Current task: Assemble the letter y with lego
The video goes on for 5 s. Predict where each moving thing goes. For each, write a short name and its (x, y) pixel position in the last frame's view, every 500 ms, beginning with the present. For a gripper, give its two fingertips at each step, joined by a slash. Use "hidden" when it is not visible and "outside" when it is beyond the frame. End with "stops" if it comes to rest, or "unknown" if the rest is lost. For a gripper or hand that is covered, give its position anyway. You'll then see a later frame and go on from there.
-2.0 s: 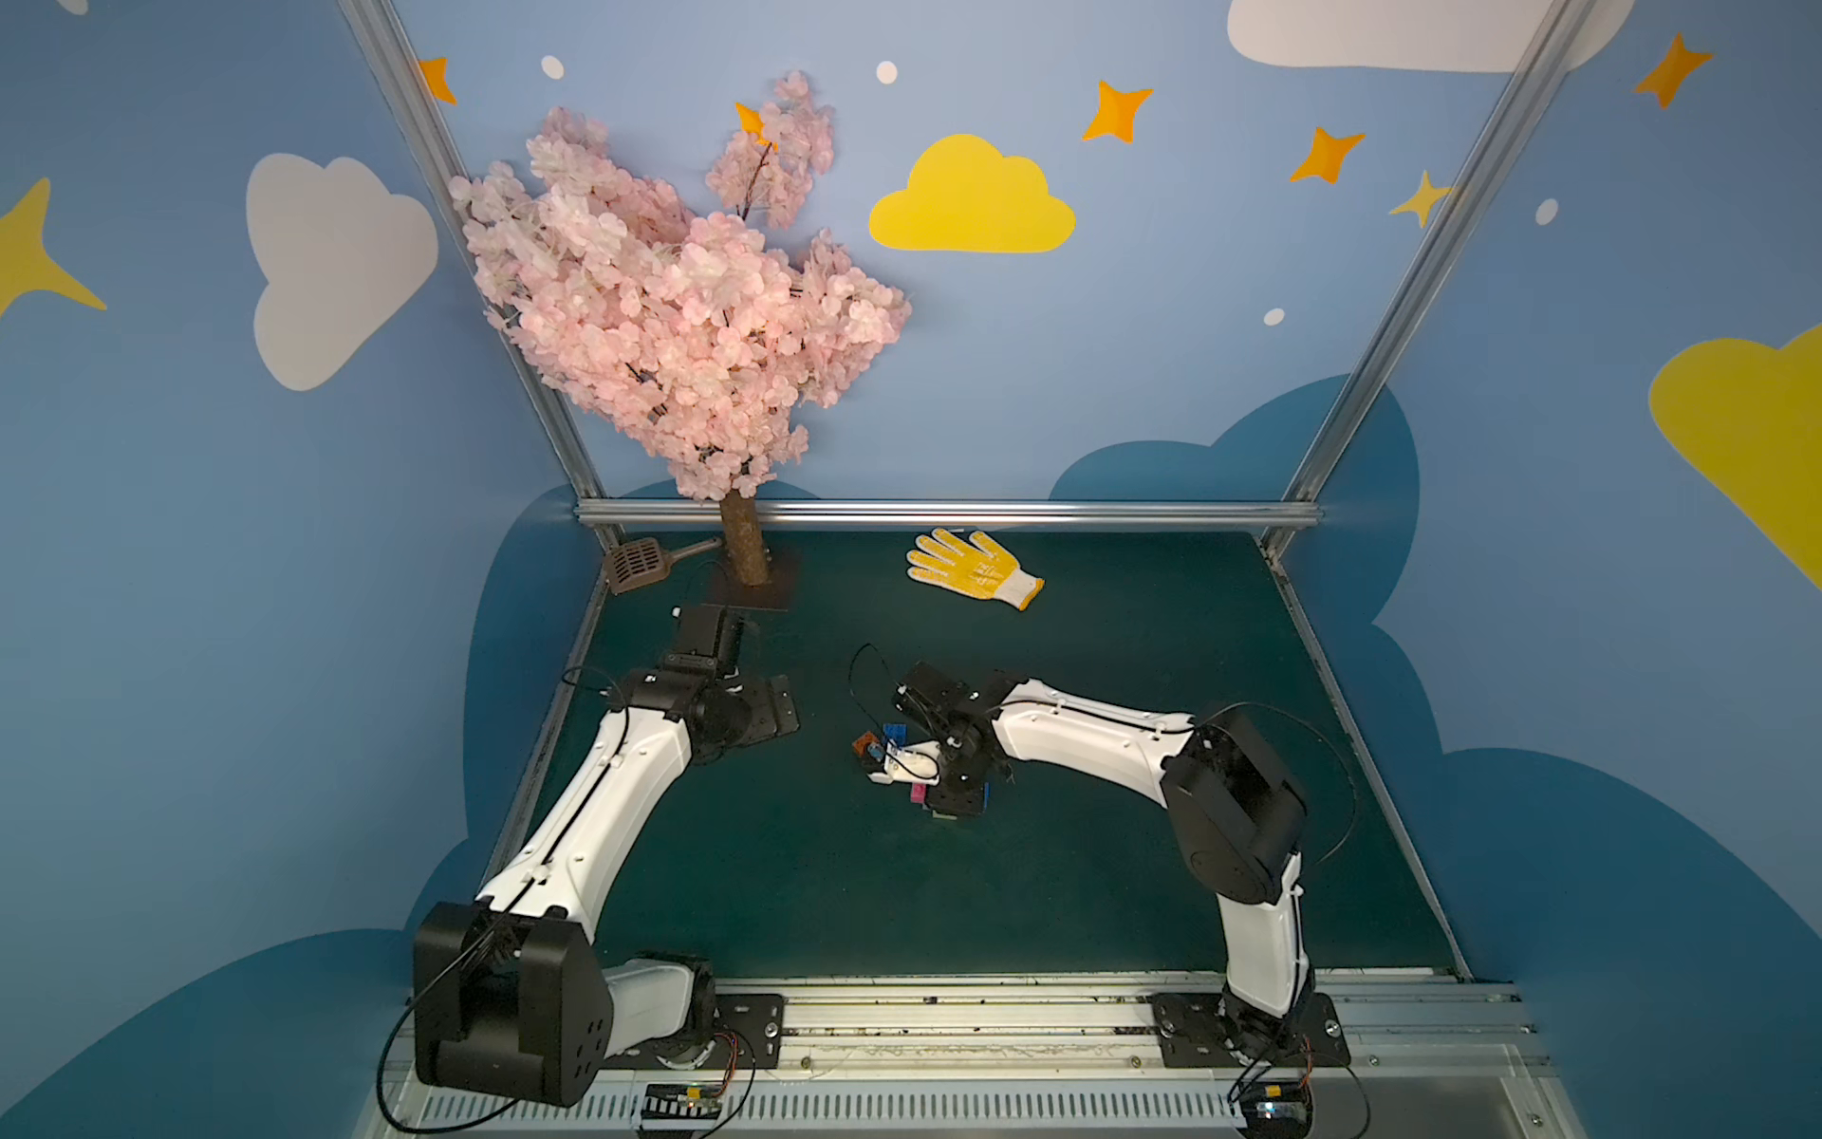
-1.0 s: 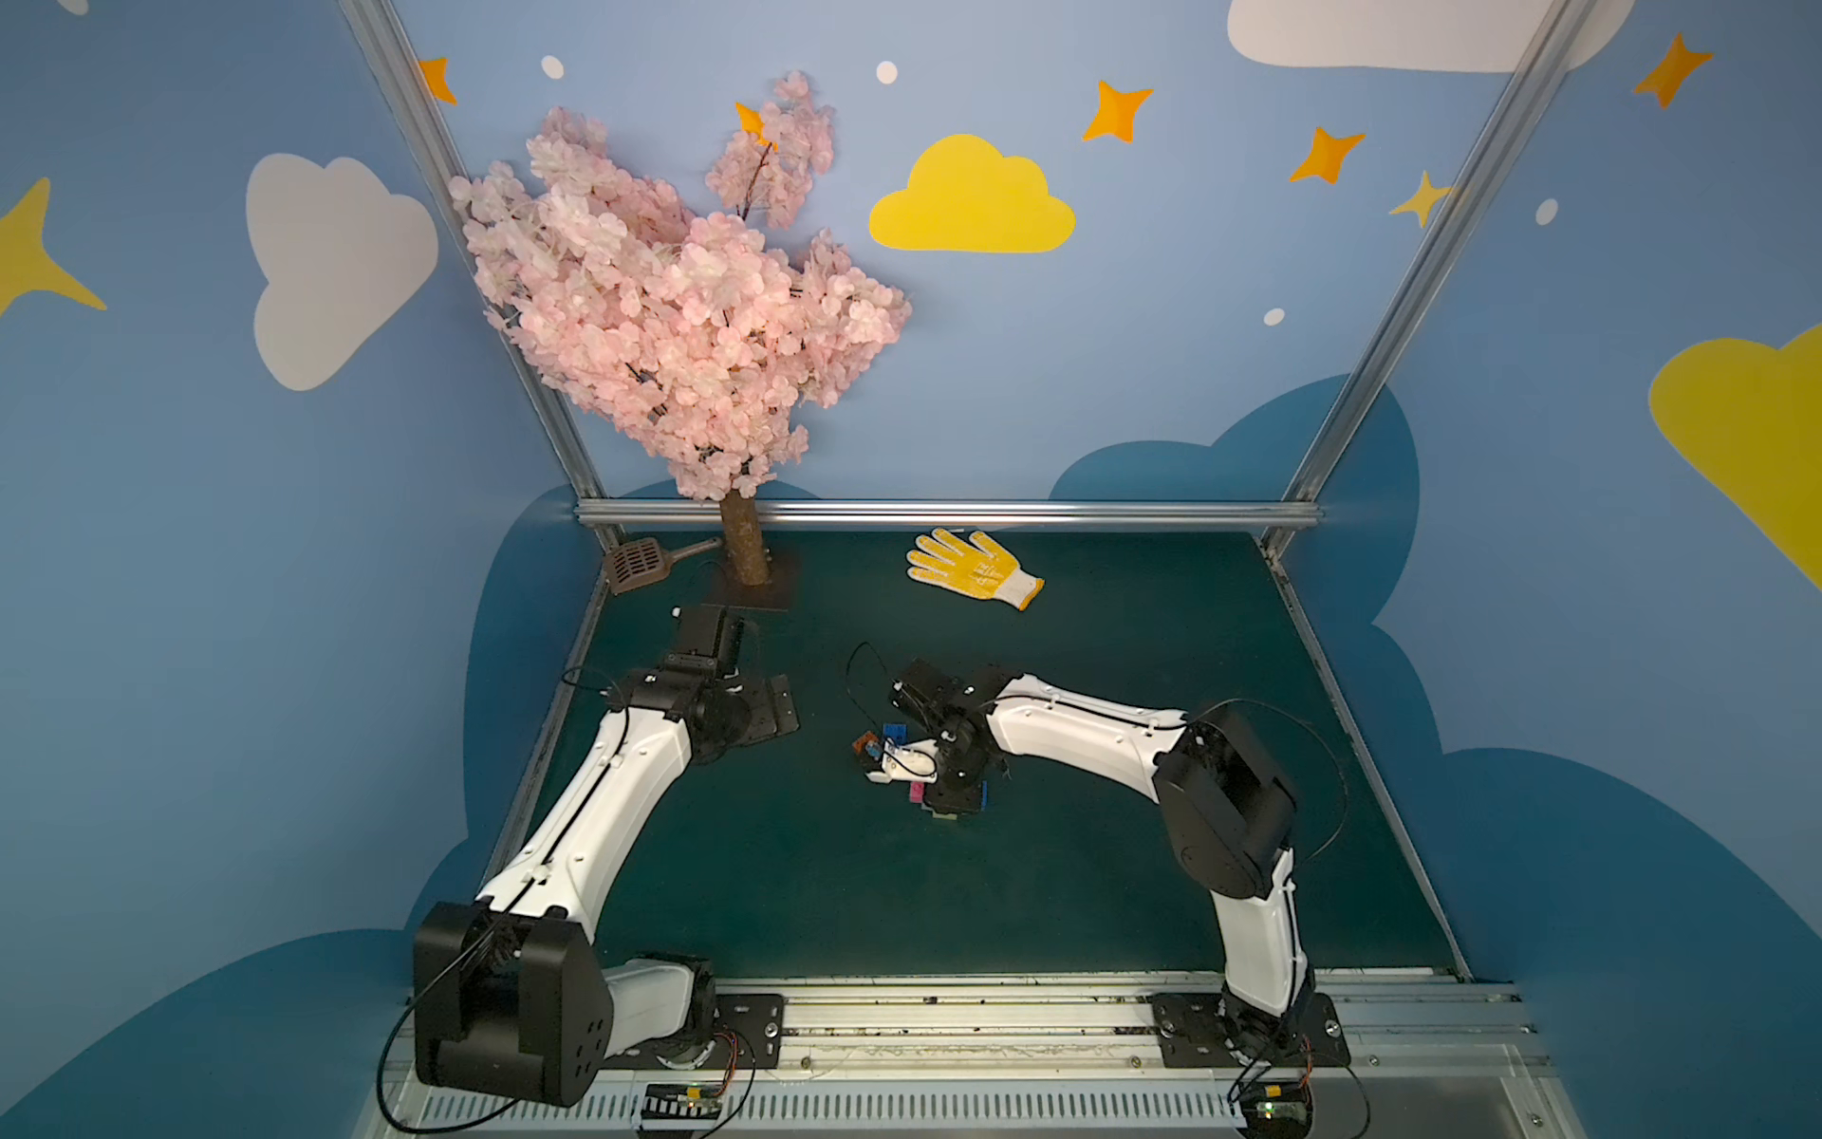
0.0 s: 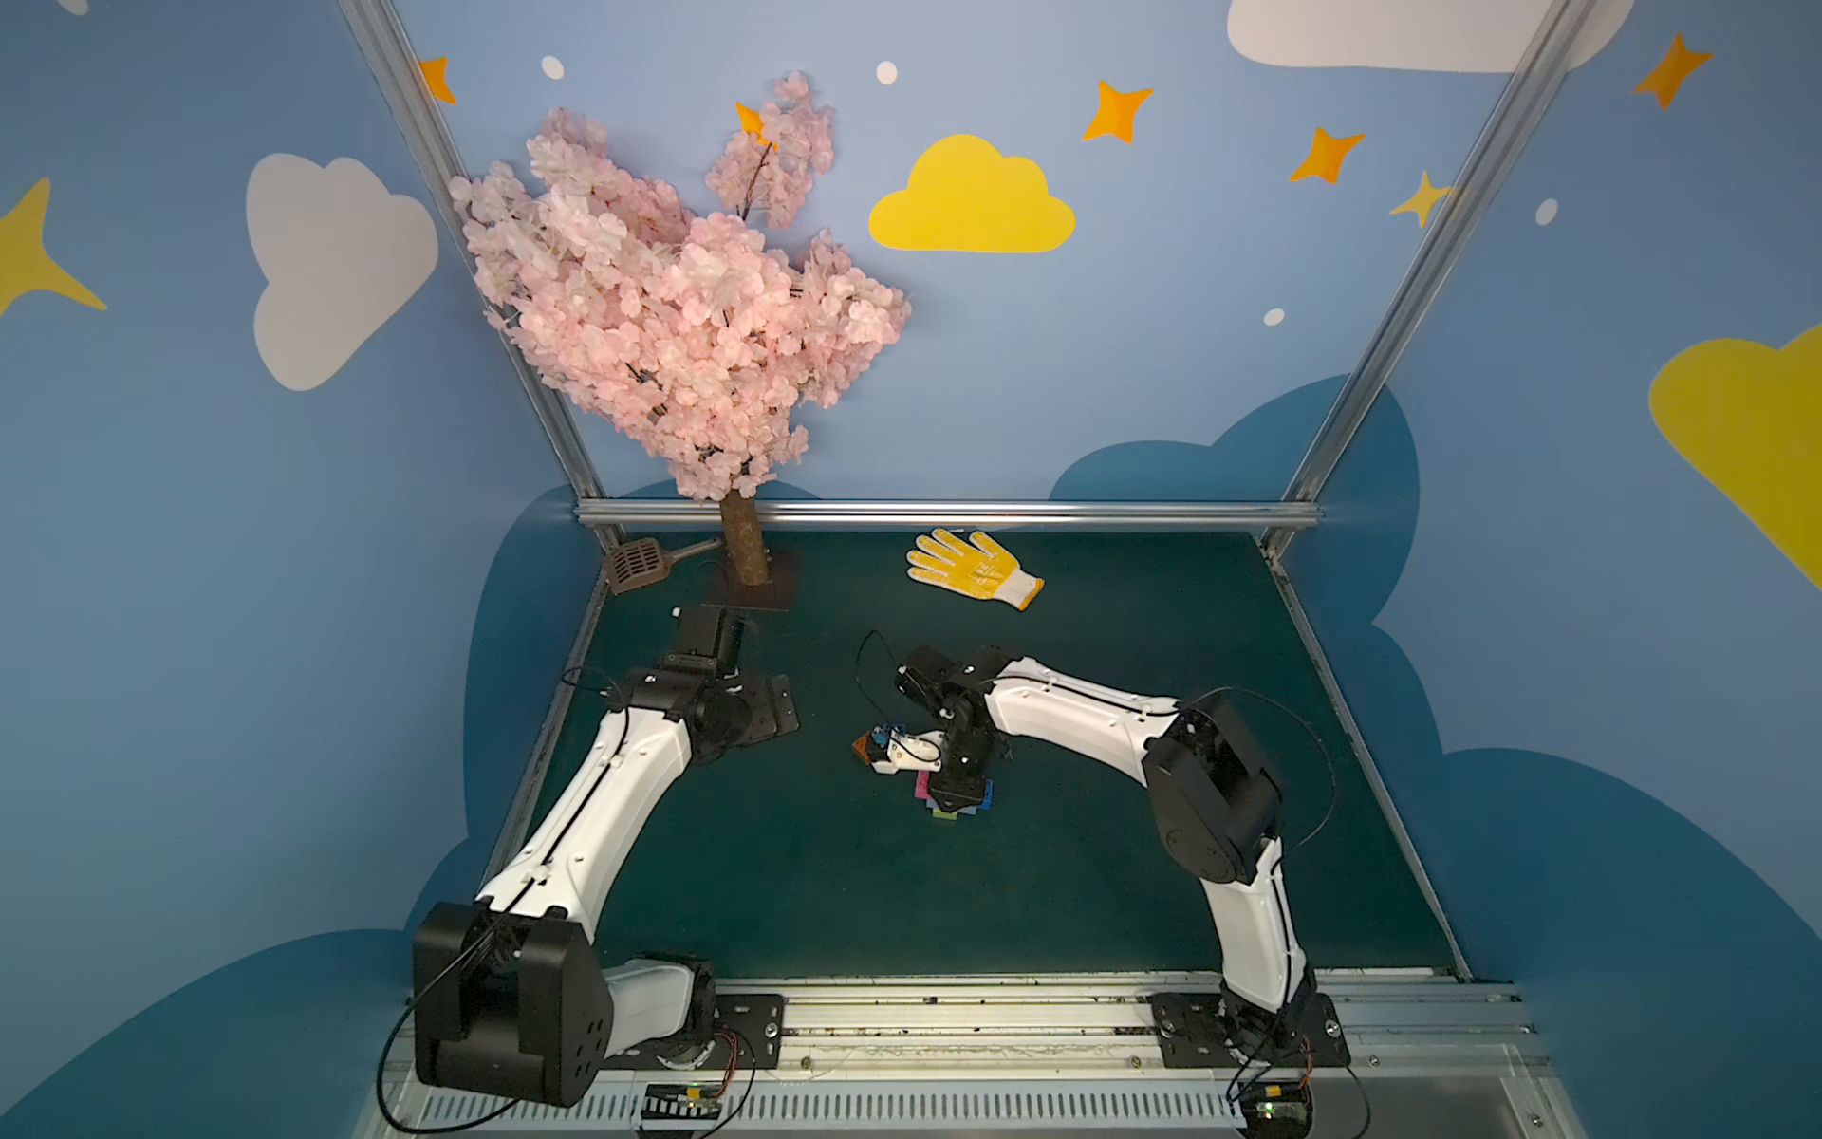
multicolored lego assembly: (954, 794) (950, 793) (948, 792) (948, 792) (962, 782) (1027, 746) (1049, 735) (1051, 737) (1051, 746) (1043, 755) (1024, 767)
small blue lego brick: (894, 738) (894, 738) (894, 738) (894, 738) (894, 738) (894, 738) (894, 742) (909, 770) (922, 805) (928, 820) (928, 820)
left gripper: (794, 729)/(786, 681) (796, 729)/(787, 681) (797, 729)/(789, 681) (797, 729)/(789, 681) (816, 729)/(808, 681) (863, 743)/(891, 726) (879, 741)/(911, 740) (895, 767)/(926, 767) (908, 802)/(939, 802) (907, 811)/(944, 810) (886, 784)/(931, 780)
right gripper: (951, 809)/(954, 777) (948, 810)/(950, 779) (945, 812)/(948, 780) (945, 812)/(948, 780) (959, 802)/(965, 771) (1019, 761)/(1032, 732) (1040, 749)/(1055, 721) (1042, 749)/(1056, 720) (1042, 757)/(1056, 729) (1035, 767)/(1049, 738) (1016, 781)/(1030, 752)

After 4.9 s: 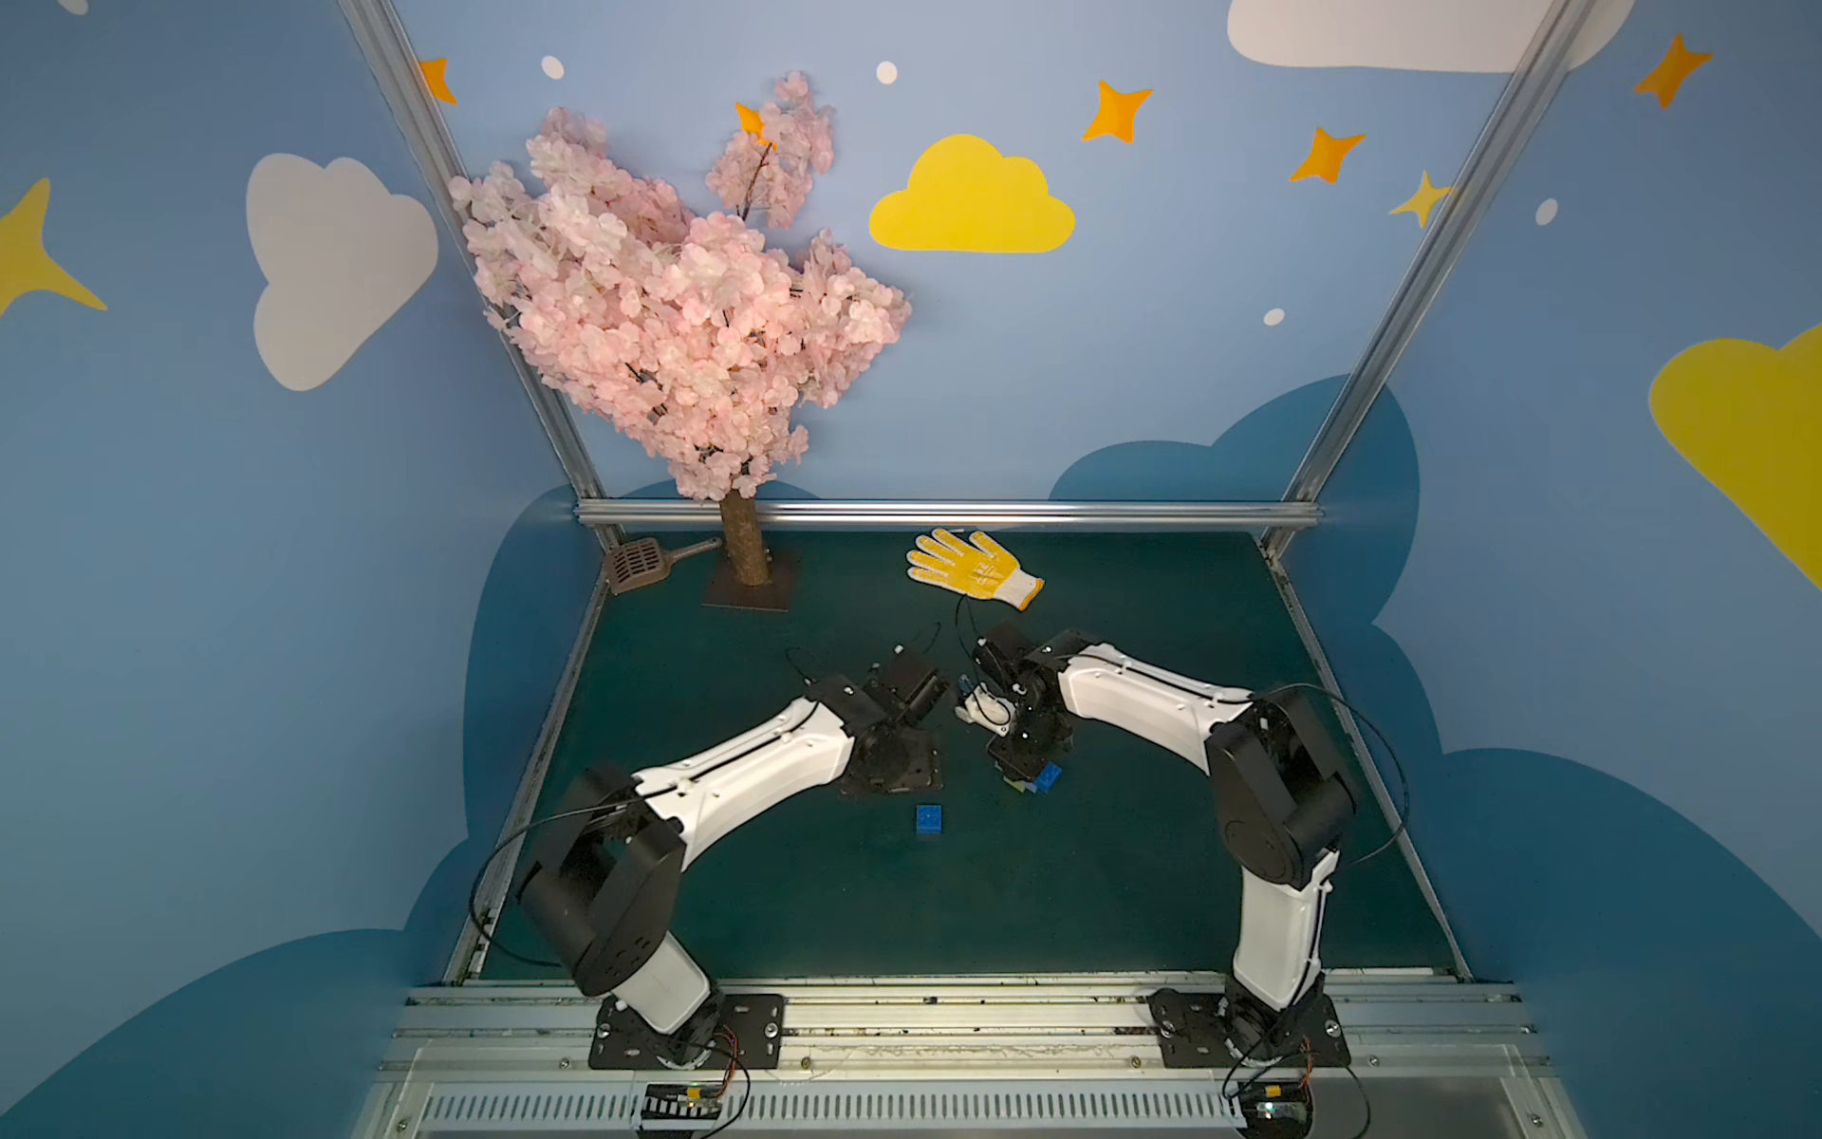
multicolored lego assembly: (1025, 766) (1022, 769) (1019, 772) (1020, 773) (1021, 774) (1022, 775) (1022, 776) (1020, 777) (1002, 777) (965, 798) (957, 808)
left gripper: (891, 786)/(937, 783) (866, 776)/(907, 768) (848, 769)/(885, 757) (847, 770)/(884, 758) (846, 771)/(883, 760) (846, 772)/(883, 760) (846, 772)/(883, 760) (846, 772)/(883, 760) (822, 763)/(859, 747) (796, 758)/(831, 736) (782, 757)/(817, 732)
right gripper: (1016, 780)/(1031, 752) (1013, 783)/(1027, 755) (1011, 786)/(1025, 757) (1012, 787)/(1026, 758) (1013, 788)/(1027, 760) (1014, 789)/(1028, 760) (1014, 790)/(1028, 762) (1012, 792)/(1026, 763) (998, 794)/(1008, 763) (968, 817)/(970, 784) (960, 827)/(960, 793)

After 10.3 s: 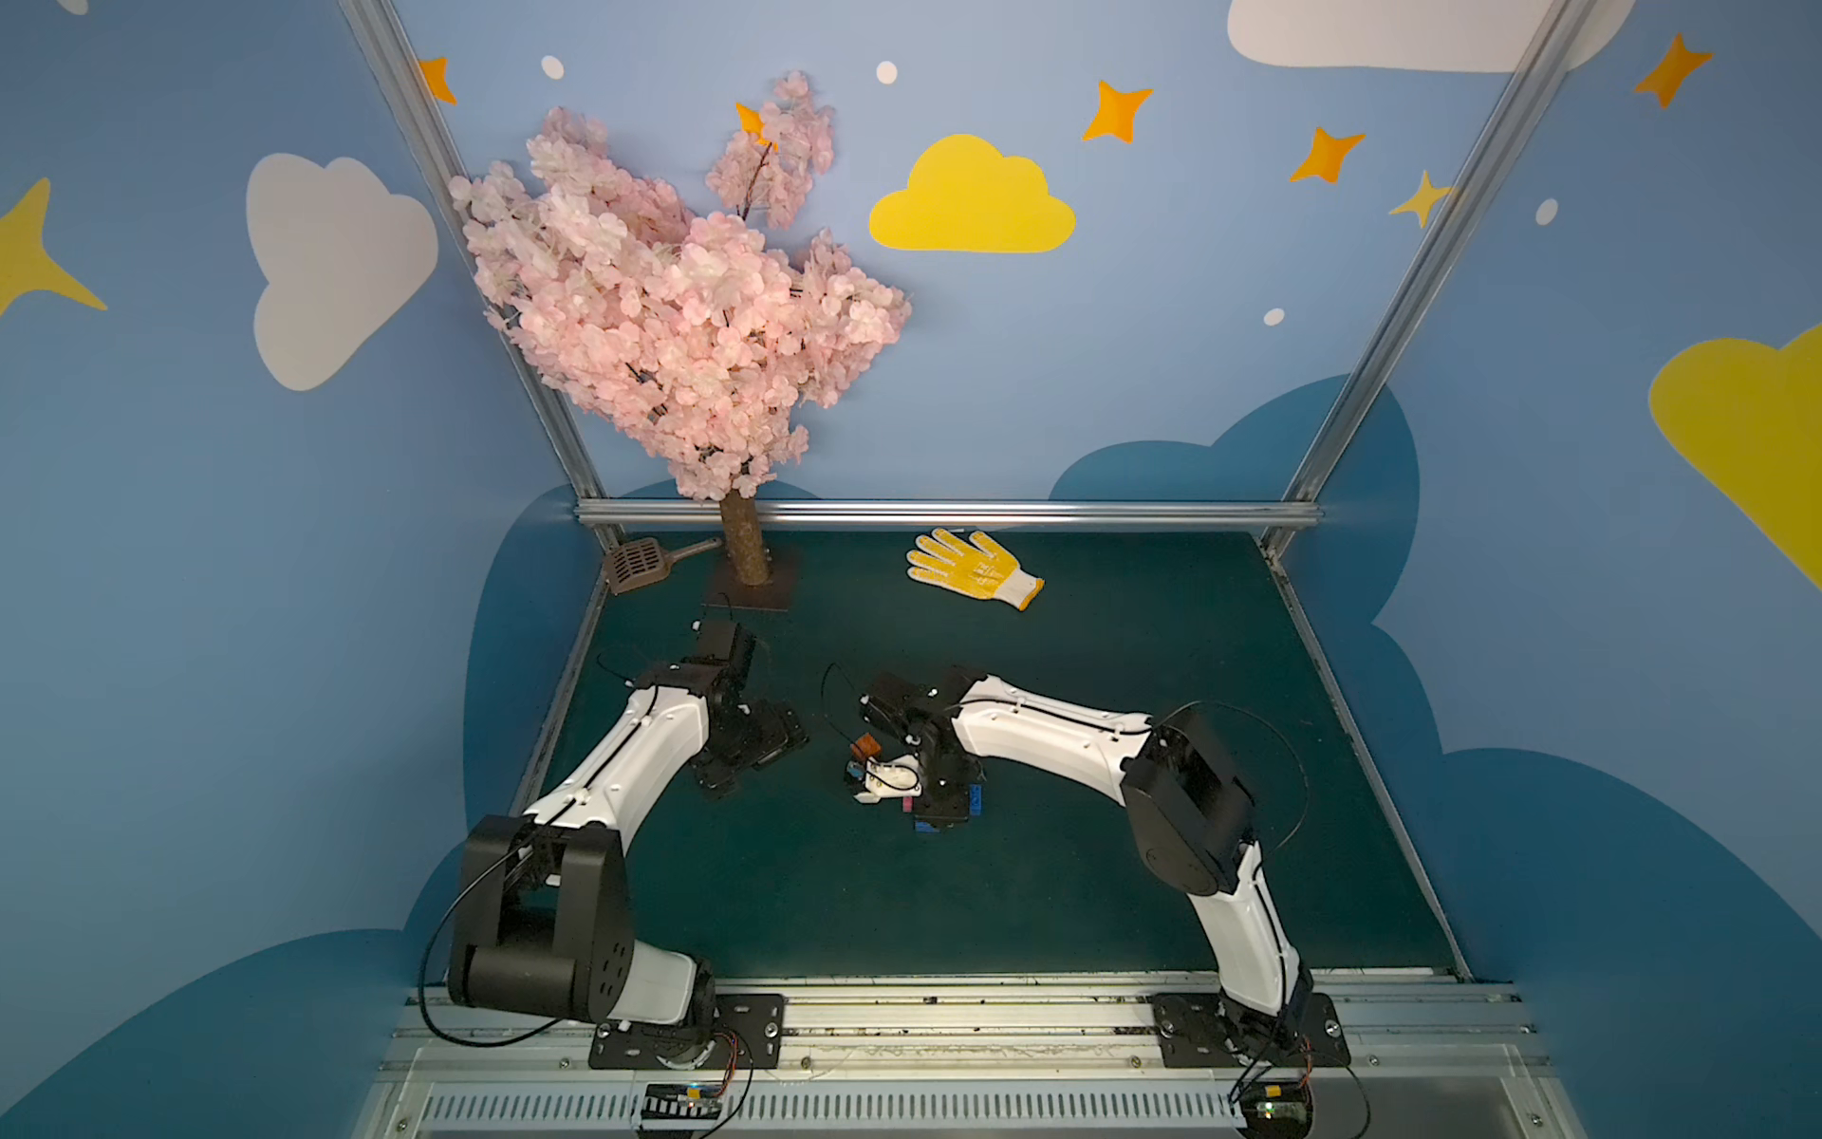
multicolored lego assembly: (942, 806) (942, 806) (968, 782) (1011, 743) (1028, 749) (1040, 743) (1056, 735) (1036, 754) (1008, 794) stops
orange lego brick: (865, 749) (865, 749) (866, 750) (868, 751) (865, 752) (890, 779) (928, 809) stops
left gripper: (769, 760)/(803, 732) (769, 760)/(803, 732) (794, 760)/(830, 734) (837, 760)/(876, 737) (846, 757)/(883, 738) (873, 776)/(909, 766) (911, 803)/(948, 797) (885, 797)/(935, 789) (800, 769)/(843, 746) stops
right gripper: (942, 820)/(942, 789) (941, 823)/(941, 790) (964, 802)/(969, 769) (1005, 762)/(1018, 731) (1022, 769)/(1036, 738) (1033, 762)/(1049, 731) (1048, 755)/(1065, 723) (1031, 772)/(1043, 740) (1002, 814)/(1008, 780) stops

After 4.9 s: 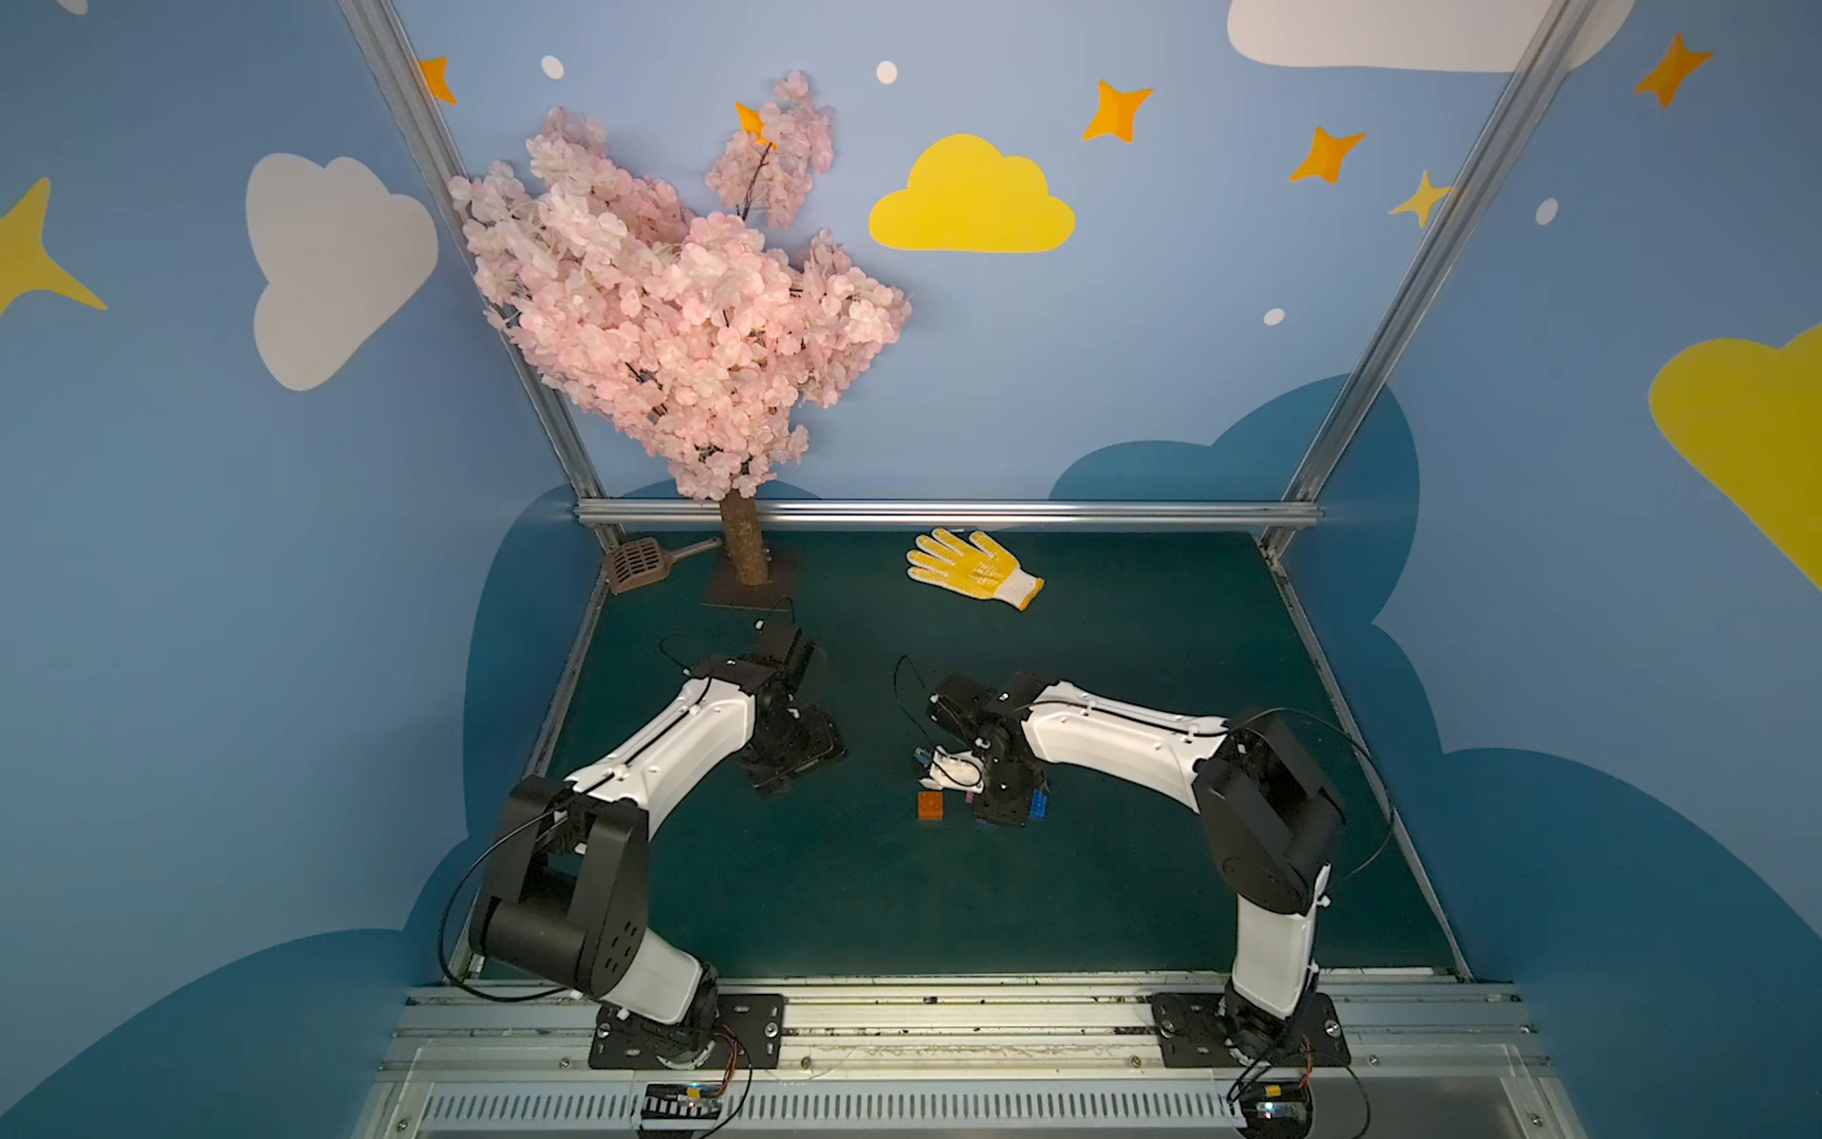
multicolored lego assembly: (1005, 803) (1002, 803) (1000, 803) (997, 803) (996, 803) (994, 803) (994, 803) (976, 786) (965, 786) stops
right gripper: (1002, 820)/(1005, 789) (1002, 823)/(1002, 789) (1000, 823)/(1000, 789) (997, 823)/(997, 789) (995, 823)/(995, 789) (988, 823)/(991, 789) (988, 823)/(991, 789) (974, 809)/(974, 775) (962, 809)/(962, 775) stops

